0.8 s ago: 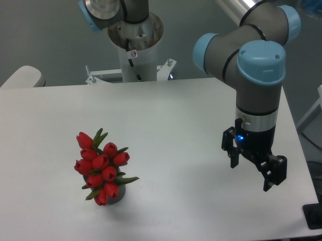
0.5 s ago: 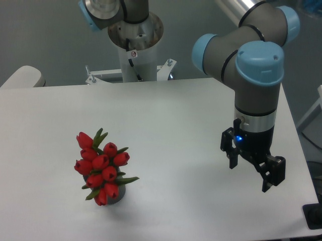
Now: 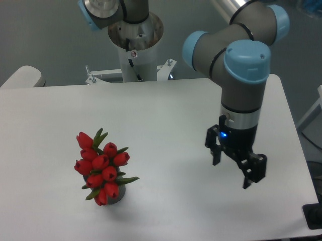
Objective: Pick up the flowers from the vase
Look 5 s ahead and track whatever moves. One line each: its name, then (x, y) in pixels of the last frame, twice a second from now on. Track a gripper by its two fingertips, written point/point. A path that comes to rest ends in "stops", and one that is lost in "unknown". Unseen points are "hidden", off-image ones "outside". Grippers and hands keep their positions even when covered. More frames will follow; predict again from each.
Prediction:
bouquet of red tulips: (102, 169) (102, 169) (102, 169) (102, 169) (102, 169) (101, 170) (96, 171) (95, 172) (99, 169) (105, 165) (108, 154)
gripper: (246, 185)/(218, 164) (201, 178)/(172, 158) (160, 170)/(135, 149) (135, 166)/(113, 143) (119, 172)/(99, 147) (110, 179)/(90, 154) (105, 183)/(88, 161) (101, 180)/(92, 169) (105, 178)/(96, 168) (108, 173)/(100, 164) (109, 165)/(99, 155)

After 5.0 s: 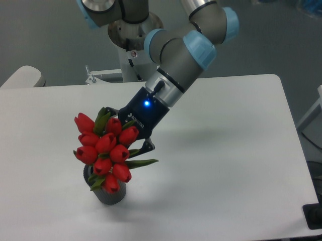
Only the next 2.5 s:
bouquet of red tulips: (108, 154) (131, 149) (155, 144) (179, 139) (220, 175) (233, 193)
gripper: (109, 165)/(99, 155) (109, 150)/(99, 140) (128, 139)/(116, 130) (173, 157)/(160, 149) (218, 193)/(205, 186) (232, 204)/(219, 198)

